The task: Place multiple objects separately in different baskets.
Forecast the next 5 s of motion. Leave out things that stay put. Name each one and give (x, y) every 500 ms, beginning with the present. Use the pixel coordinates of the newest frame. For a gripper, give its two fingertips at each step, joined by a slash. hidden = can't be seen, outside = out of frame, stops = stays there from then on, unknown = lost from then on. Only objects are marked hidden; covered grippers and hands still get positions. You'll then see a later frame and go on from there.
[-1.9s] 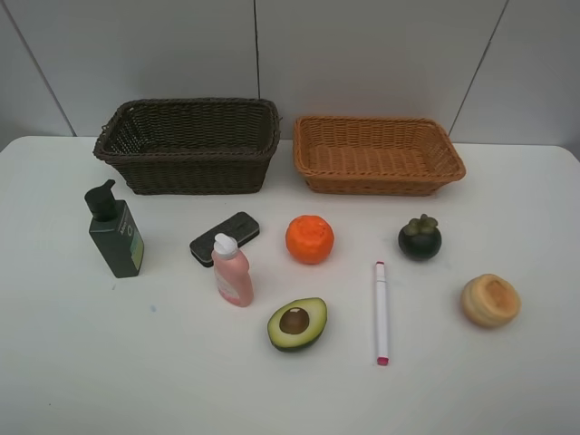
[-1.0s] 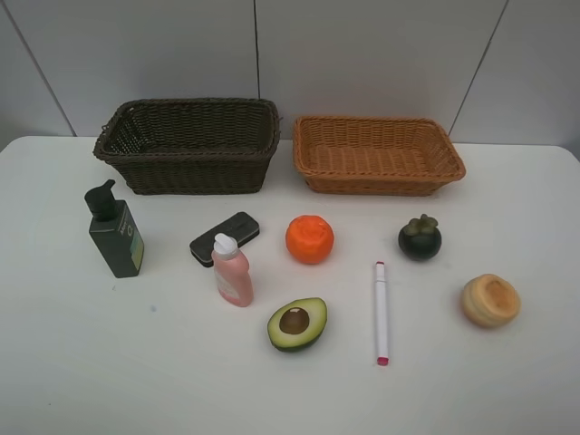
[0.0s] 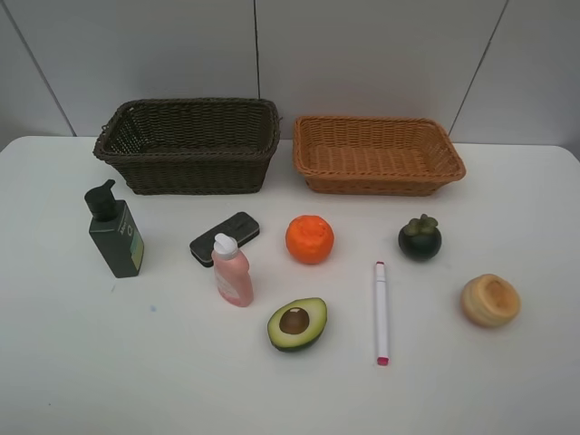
round tan bread bun: (490, 301) (490, 301) (490, 301) (490, 301) (490, 301) (491, 301) (493, 295) (490, 247) (463, 178) (439, 127) (429, 150)
black robot gripper: outside outside (484, 275)/(555, 279) (466, 293)/(531, 298) (459, 309)/(524, 313) (456, 314)/(518, 318) (462, 308)/(518, 308) (459, 259)/(515, 260) (435, 189)/(483, 190) (414, 137)/(455, 139) (406, 160)/(448, 161)

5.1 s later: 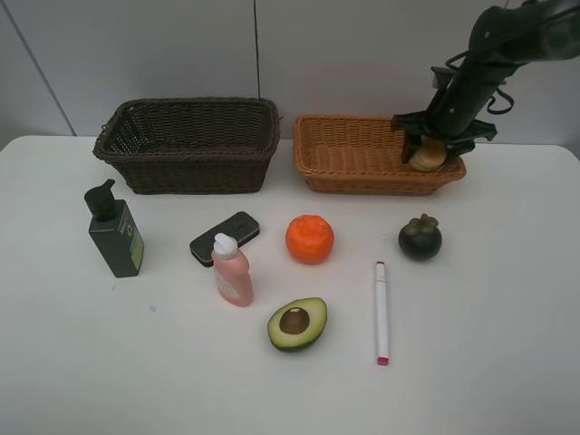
round tan bread bun: (428, 154) (403, 155) (395, 143) (401, 158) (400, 157) stops
dark mangosteen: (420, 238) (420, 238) (420, 238) (420, 238) (420, 238) (420, 238) (419, 238) (418, 238) (421, 215) (435, 115) (412, 119)
black robot gripper: (404, 163)/(447, 164) (400, 154)/(445, 157) (403, 149)/(449, 151) (409, 149)/(462, 155) (400, 200)/(454, 209) (392, 241)/(446, 246) (387, 257)/(439, 261) (392, 256)/(434, 260) (395, 233)/(439, 237) (407, 133)/(453, 135) (388, 136)/(429, 137)

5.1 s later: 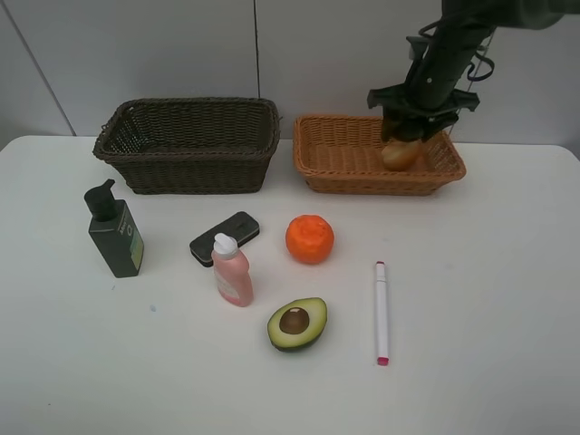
dark mangosteen: (407, 125) (402, 146) (401, 158) (349, 143) (362, 141) stops
black robot gripper: (384, 141)/(424, 142) (381, 158)/(421, 159) (383, 152)/(429, 154) (382, 155)/(430, 155) (390, 145)/(441, 146) (393, 111)/(453, 121) (395, 210)/(465, 215) (364, 282)/(431, 290) (348, 316)/(410, 321) (350, 325)/(406, 328) (361, 327)/(396, 329)

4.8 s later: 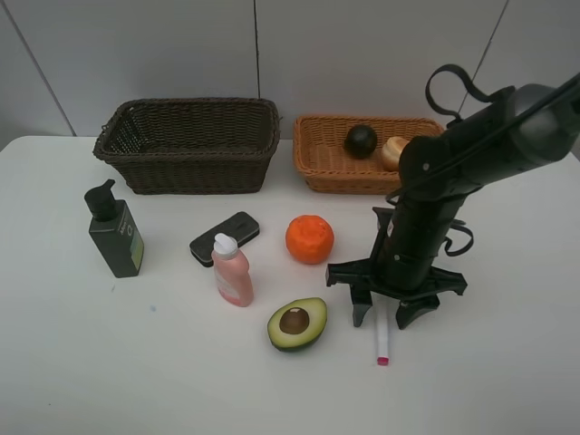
white marker with pink ends: (382, 314) (378, 313) (381, 287) (368, 251) (318, 193) (268, 134) (230, 92) (228, 102) (219, 132) (210, 160) (210, 160)
black robot gripper: (356, 327)/(401, 329) (371, 327)/(388, 329) (372, 301)/(391, 302) (359, 266)/(378, 266) (311, 209)/(327, 207) (263, 152)/(275, 148) (227, 111)/(237, 106) (227, 122)/(237, 116) (222, 129)/(241, 121) (216, 131)/(247, 121) (221, 112)/(254, 100)

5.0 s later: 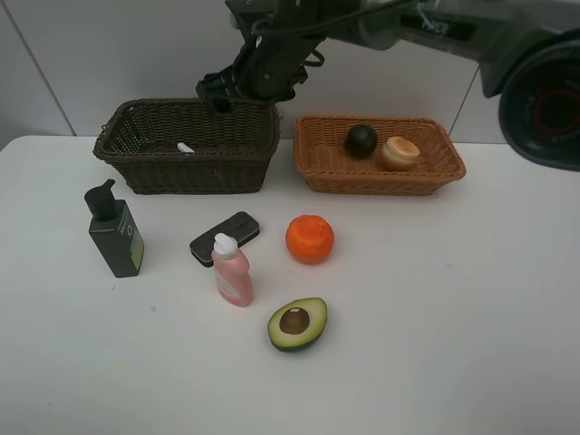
black robot gripper: (219, 113)/(251, 102) (245, 98)/(293, 79) (266, 139)/(315, 108) (282, 265)/(308, 216) (290, 345)/(304, 287) (276, 340)/(312, 296) (257, 314)/(324, 314) (246, 319)/(316, 346) (246, 333)/(312, 367) (258, 327)/(320, 362) (262, 319)/(322, 352)

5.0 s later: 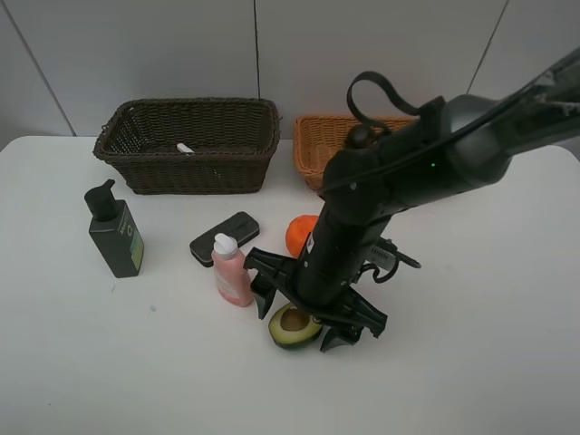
avocado half: (298, 323) (300, 324) (295, 324) (296, 320) (304, 304) (349, 215) (399, 135) (391, 128) (375, 132) (367, 144) (356, 156)
black robot gripper: (261, 319)/(322, 352) (257, 323)/(319, 353) (264, 326)/(312, 350) (268, 324)/(315, 346) (273, 309)/(324, 331) (317, 224)/(369, 240) (371, 145)/(417, 155) (370, 137)/(408, 142) (356, 141)/(391, 145) (351, 141)/(392, 146) (346, 136)/(395, 139)

